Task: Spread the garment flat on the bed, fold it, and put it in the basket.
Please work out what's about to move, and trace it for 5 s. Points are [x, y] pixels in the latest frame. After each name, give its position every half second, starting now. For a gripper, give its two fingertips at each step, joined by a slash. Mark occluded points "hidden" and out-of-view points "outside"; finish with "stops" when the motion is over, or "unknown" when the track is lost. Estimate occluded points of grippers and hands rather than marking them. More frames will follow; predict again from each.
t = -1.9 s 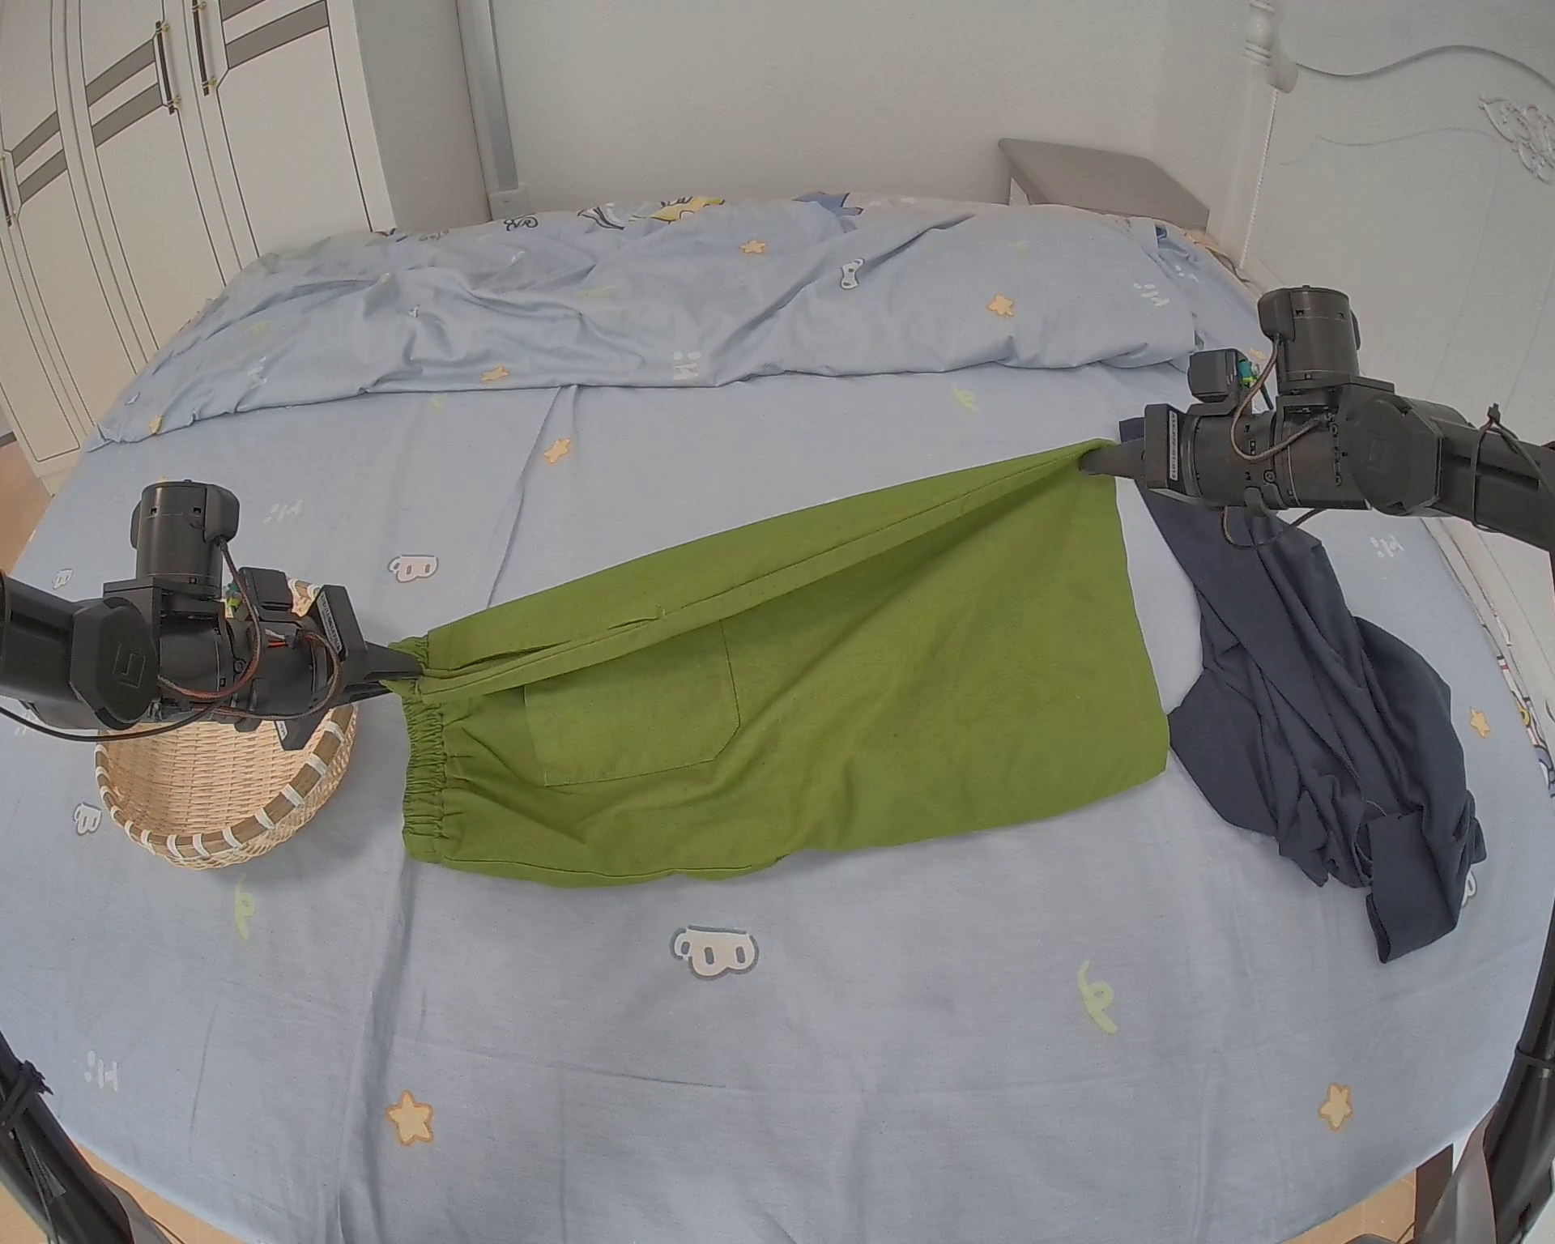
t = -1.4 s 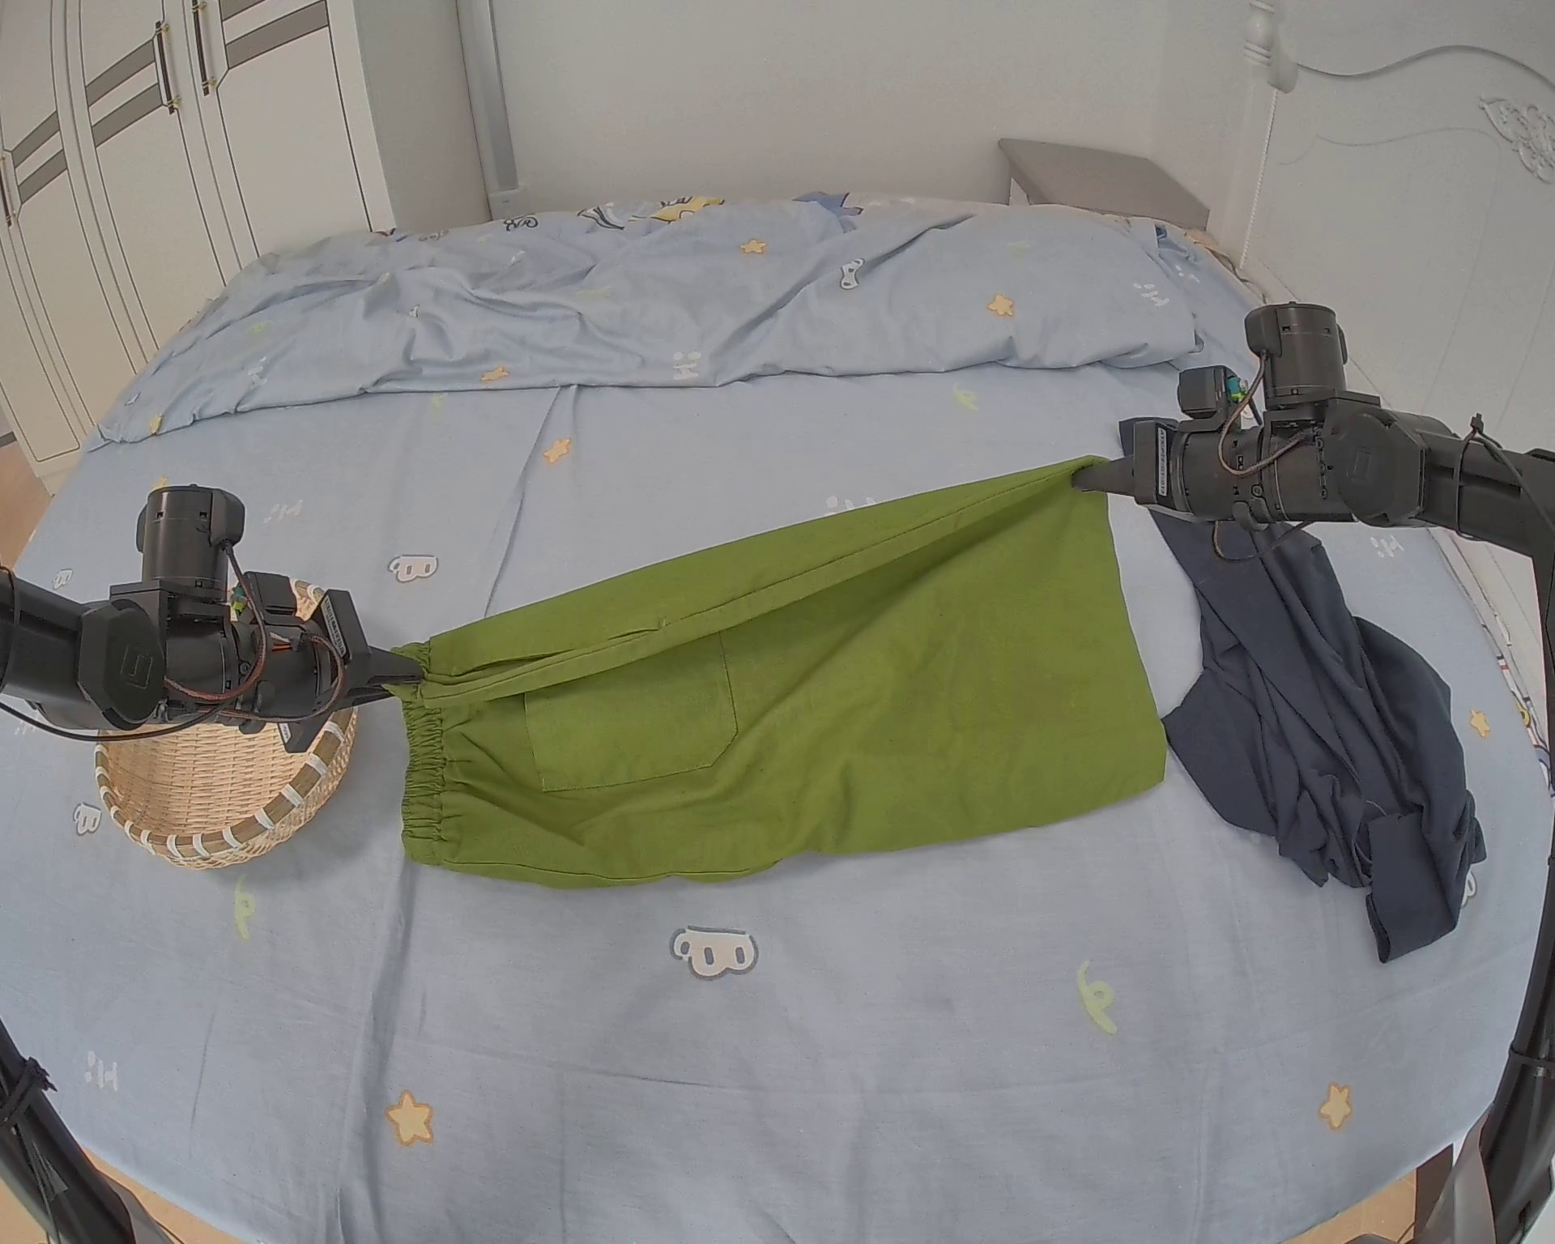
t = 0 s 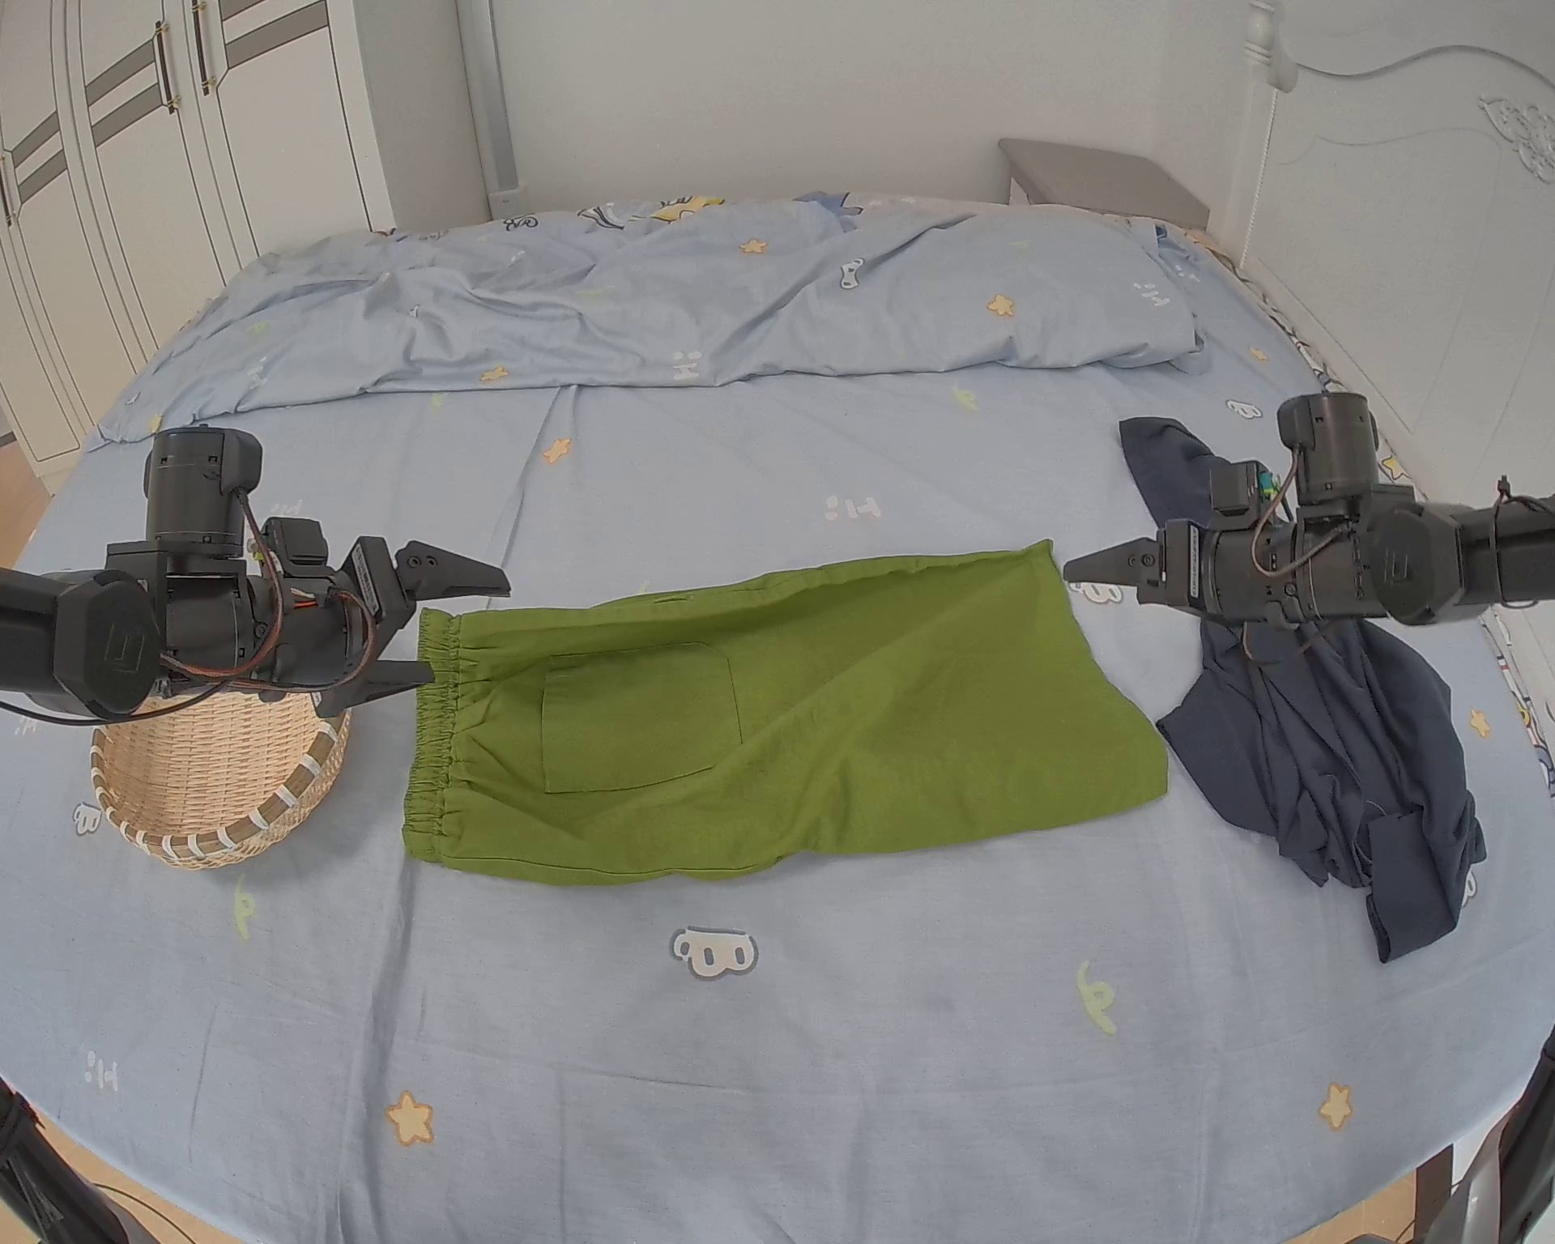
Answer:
robot's left gripper: [426, 661]/[496, 577] [516, 663]/[597, 594] [485, 591]/[549, 511] [490, 618]/[554, 539] [430, 634]/[490, 540] [383, 742]/[449, 674] [405, 756]/[470, 693] [409, 756]/[476, 693] [417, 753]/[485, 691] [421, 761]/[489, 703] [435, 769]/[506, 718]
robot's right gripper: [1062, 577]/[1132, 596] [1106, 592]/[1168, 615] [1111, 595]/[1172, 617] [1109, 596]/[1171, 618] [1108, 600]/[1170, 622] [1104, 612]/[1166, 630] [1094, 620]/[1157, 636] stops

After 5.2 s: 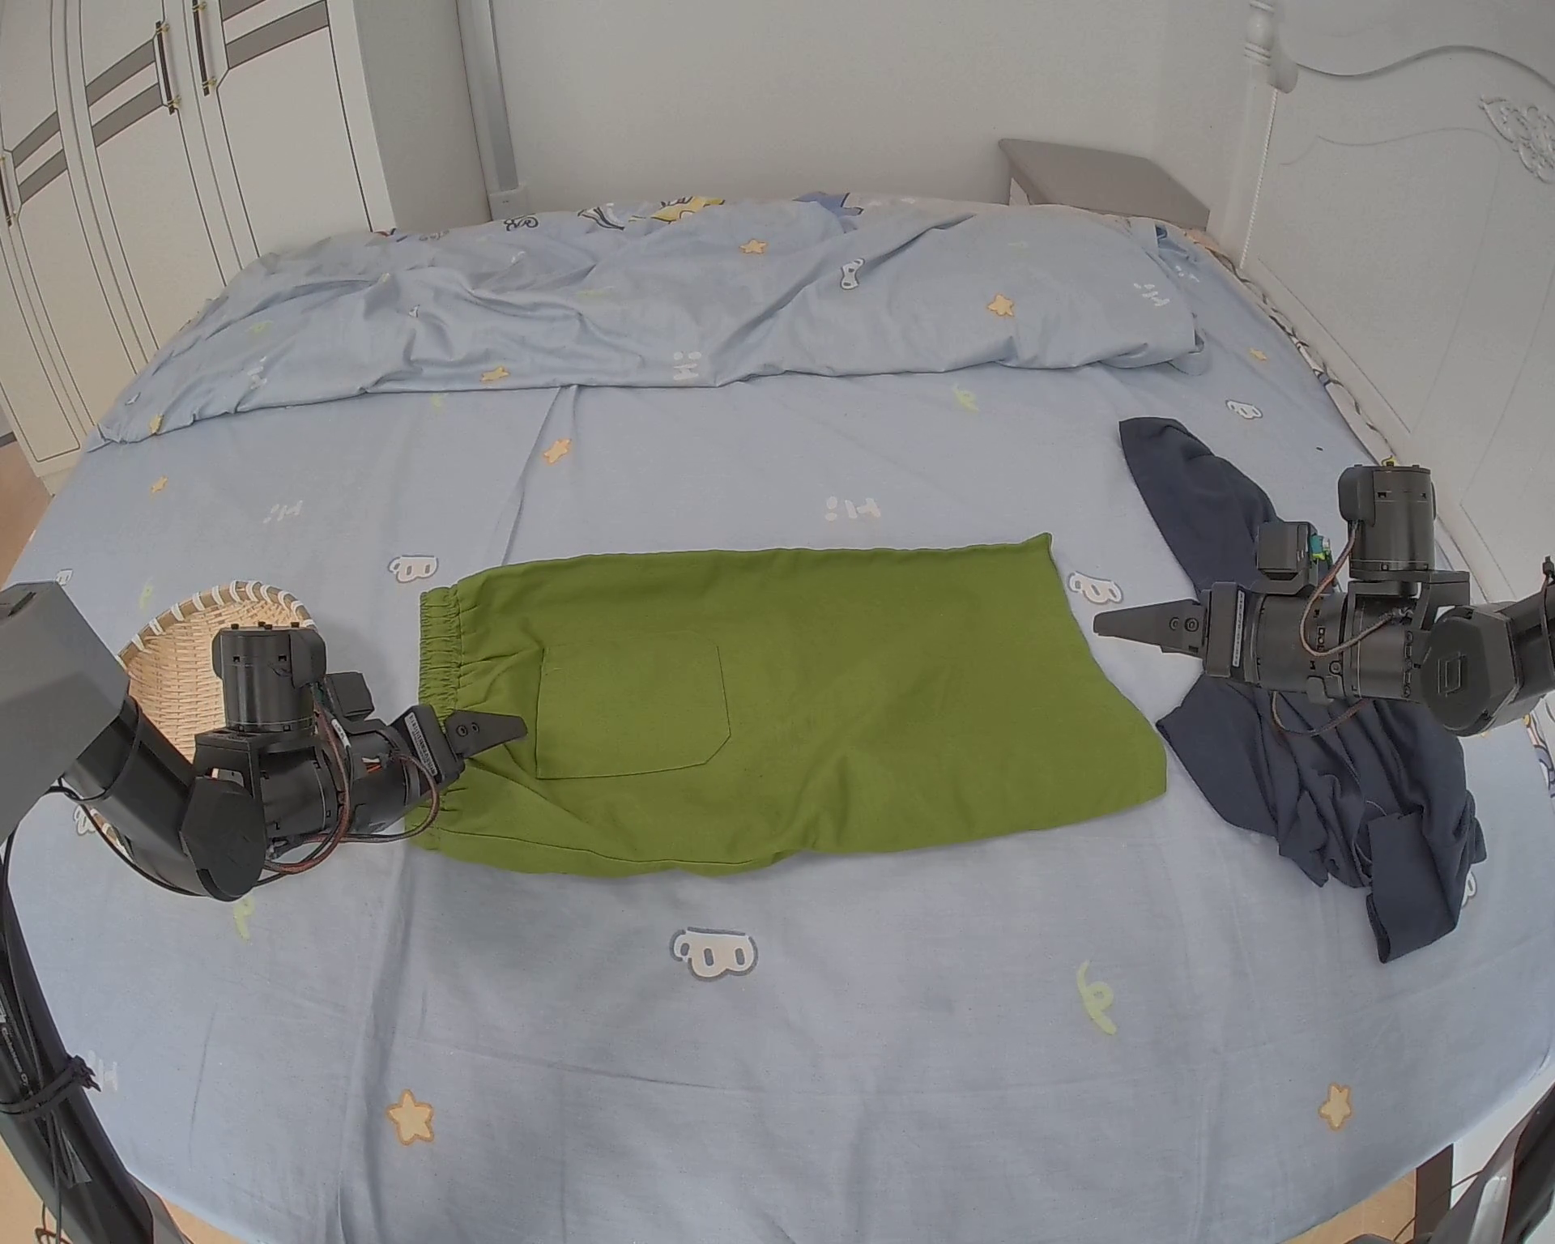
green shorts: [768, 705] [765, 705] [753, 700] [746, 697] [746, 698] [751, 712] [763, 742] [787, 865] [777, 1001] [766, 1019] [730, 1013]
robot's left gripper: [444, 771]/[517, 722] [466, 746]/[476, 739] [441, 719]/[451, 712] [439, 713]/[449, 705] [441, 715]/[451, 707] [441, 715]/[451, 707] [430, 769]/[441, 762] [408, 879]/[420, 874] [390, 1030]/[403, 1027] [389, 1047]/[402, 1045] [352, 1018]/[364, 1018]
robot's right gripper: [1090, 628]/[1154, 642] [1094, 625]/[1157, 640] [1093, 634]/[1155, 651] [1047, 715]/[1112, 730] [1028, 737]/[1088, 755] [1067, 738]/[1073, 740] [1094, 742]/[1100, 744] [1151, 896]/[1157, 896] [1154, 1052]/[1160, 1049] [1129, 1078]/[1180, 1047] [1174, 892]/[1232, 867]

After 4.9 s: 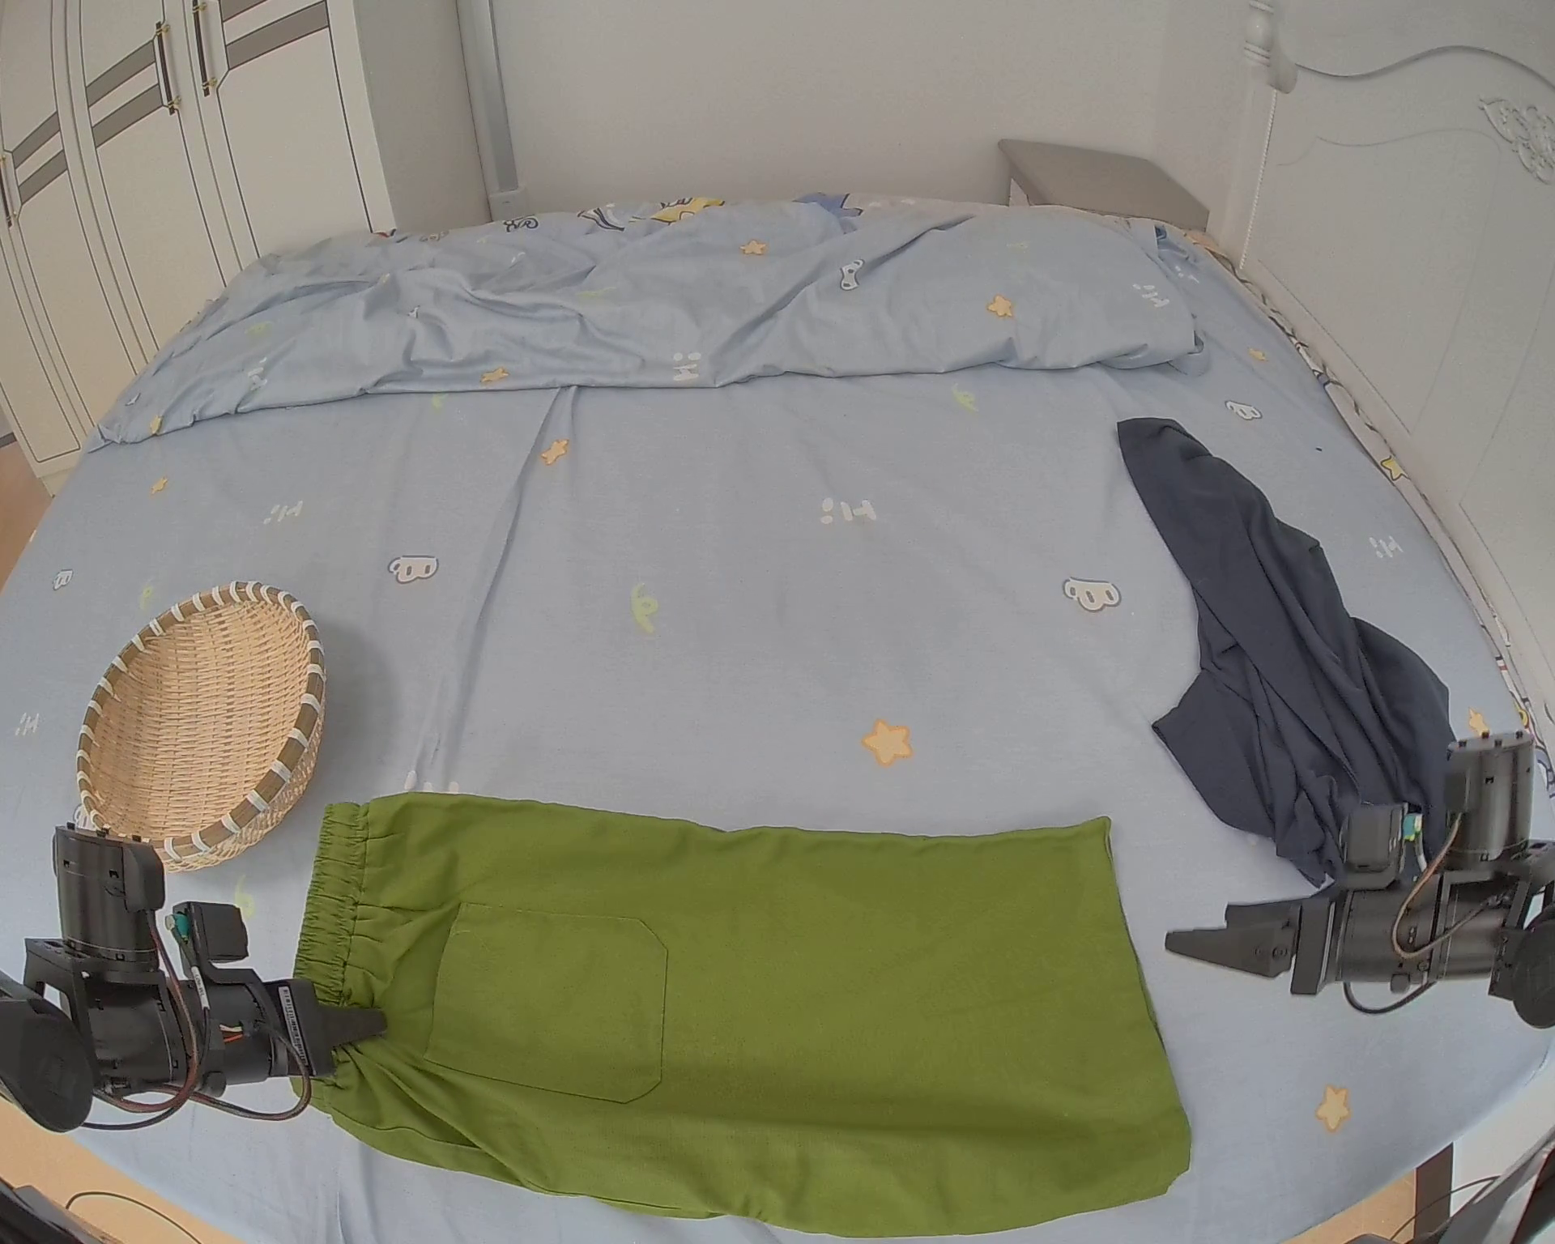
green shorts: [748, 1016] [656, 1001] [629, 982] [671, 986] [740, 996] [802, 1014] [820, 1024] [827, 1035] stops
robot's left gripper: [361, 1010]/[374, 1008] [255, 929]/[268, 932] [232, 885]/[246, 889] [329, 899]/[346, 908] [512, 932]/[535, 944] [753, 980]/[781, 992] [866, 1022]/[895, 1031] [873, 994]/[1059, 1033] [798, 939]/[973, 928] [533, 980]/[625, 960] [615, 1030]/[706, 1020]
robot's right gripper: [1162, 944]/[1218, 916] [1207, 725]/[1261, 720] [1210, 704]/[1263, 700] [1211, 706]/[1264, 703] [1198, 725]/[1253, 719] [1186, 742]/[1244, 732] [1183, 745]/[1241, 736] [1181, 747]/[1239, 737] [1179, 748]/[1238, 738] [1151, 802]/[1207, 772] [1155, 813]/[1208, 776]

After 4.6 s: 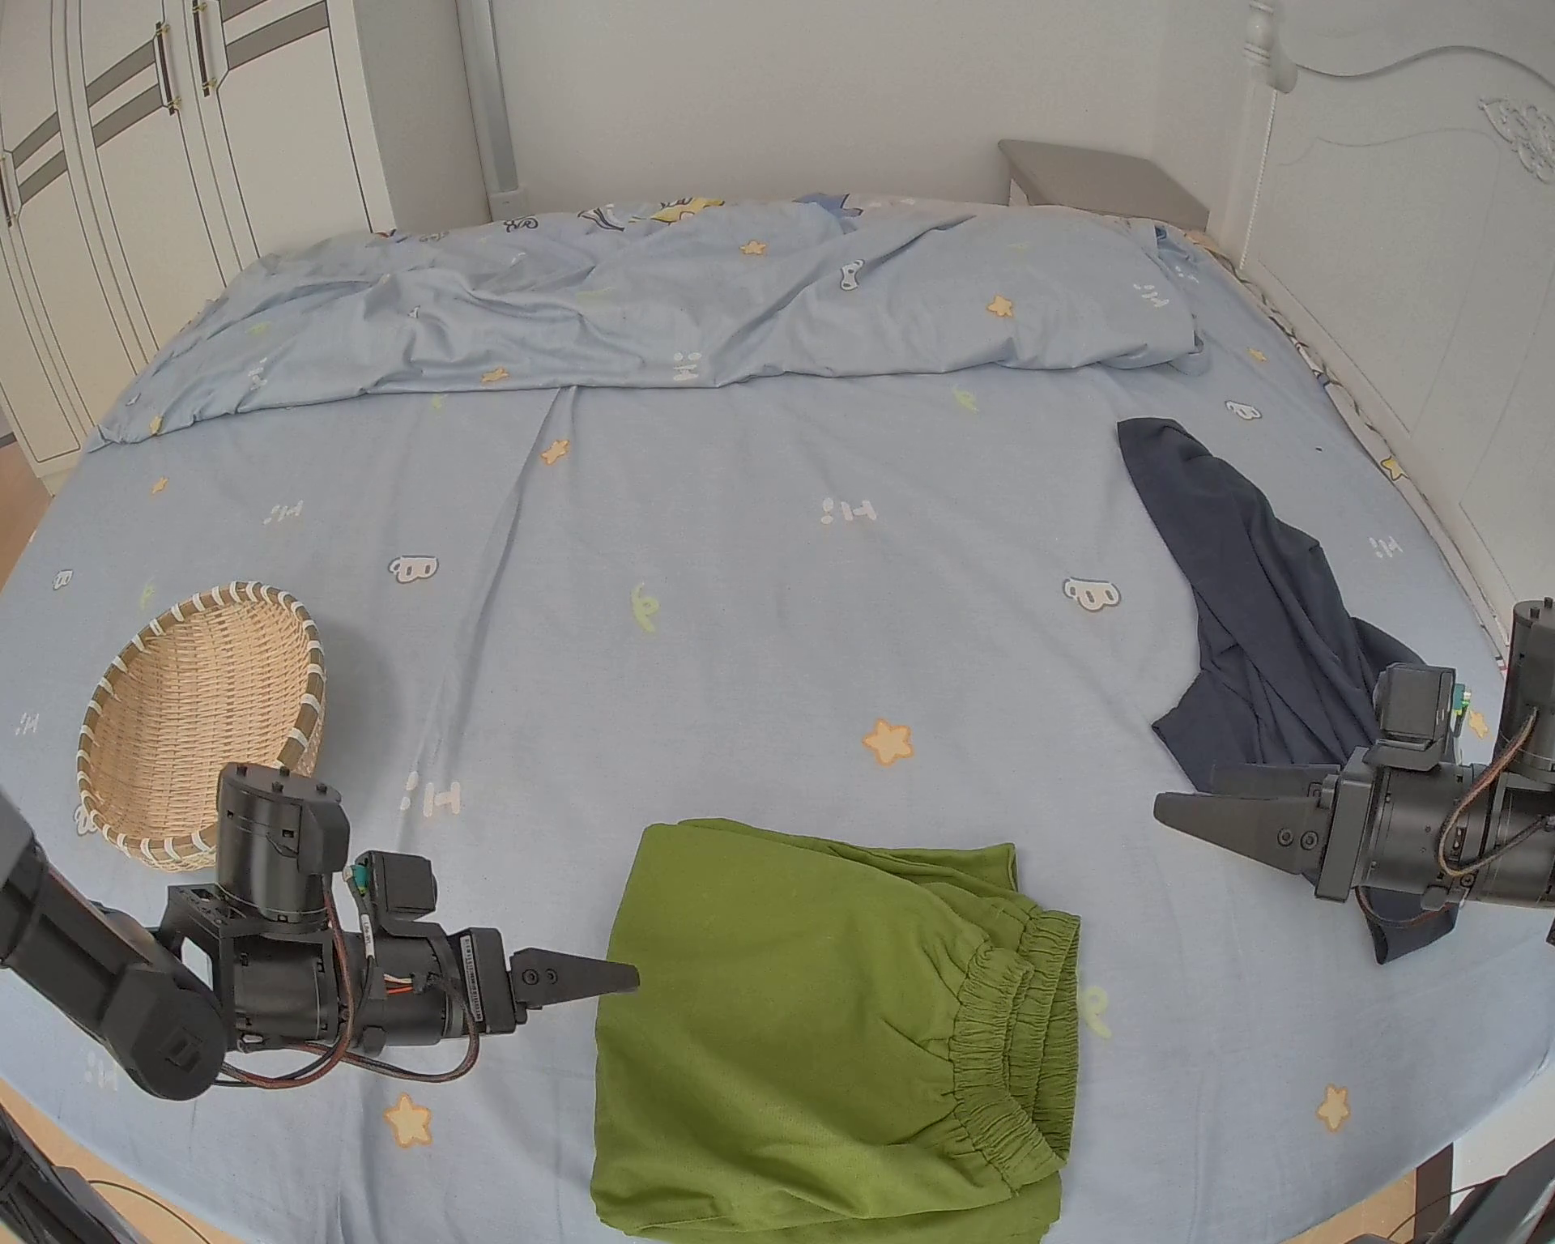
green shorts: [829, 1037] [829, 1037] [821, 1033] [802, 1020] [784, 1008] [712, 986] [671, 953] [672, 959] [659, 944] [615, 829] [486, 590]
robot's left gripper: [536, 986]/[625, 967] [634, 1036]/[726, 1030] [687, 1029]/[774, 1022] [743, 1037]/[752, 1036] [705, 973]/[713, 969] [629, 955]/[638, 952] [598, 908]/[607, 905] [601, 916]/[609, 914] [606, 927]/[615, 926] [576, 796]/[586, 801] [409, 493]/[418, 494]
robot's right gripper: [1152, 808]/[1206, 776] [1155, 813]/[1208, 777] [1152, 816]/[1205, 780] [1152, 804]/[1204, 774] [1161, 768]/[1210, 754] stops

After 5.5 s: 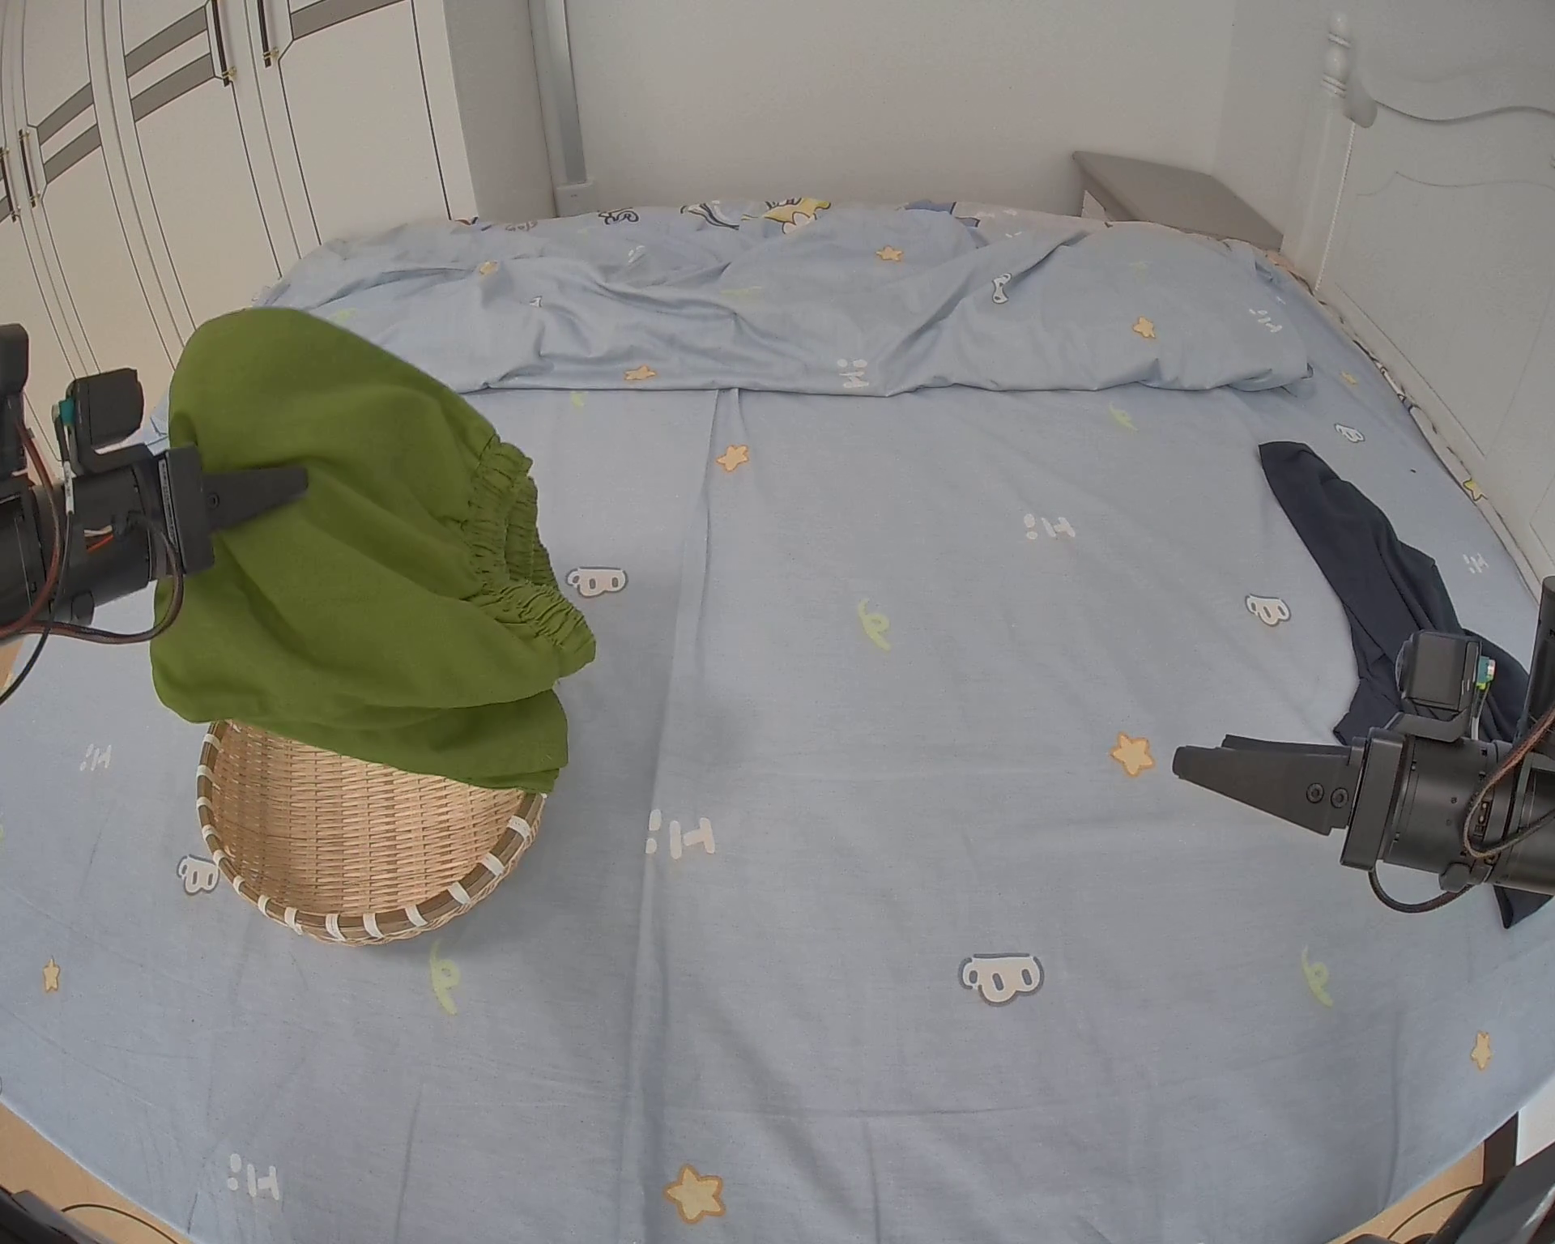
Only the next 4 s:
green shorts: [362, 564] [360, 729] stops
robot's left gripper: [286, 473]/[294, 471] [298, 709]/[306, 707] [288, 762]/[344, 747] [161, 684]/[252, 662] [49, 632]/[142, 618] [13, 939]/[102, 1007] [74, 1045]/[181, 1107] stops
robot's right gripper: [1171, 763]/[1216, 750] [1173, 765]/[1216, 750] [1172, 769]/[1214, 752] [1176, 765]/[1218, 747] [1348, 844]/[1369, 752] [1491, 1101]/[1516, 960] [1453, 1075]/[1522, 998] [1461, 1039]/[1541, 993] [1460, 1045]/[1543, 987]

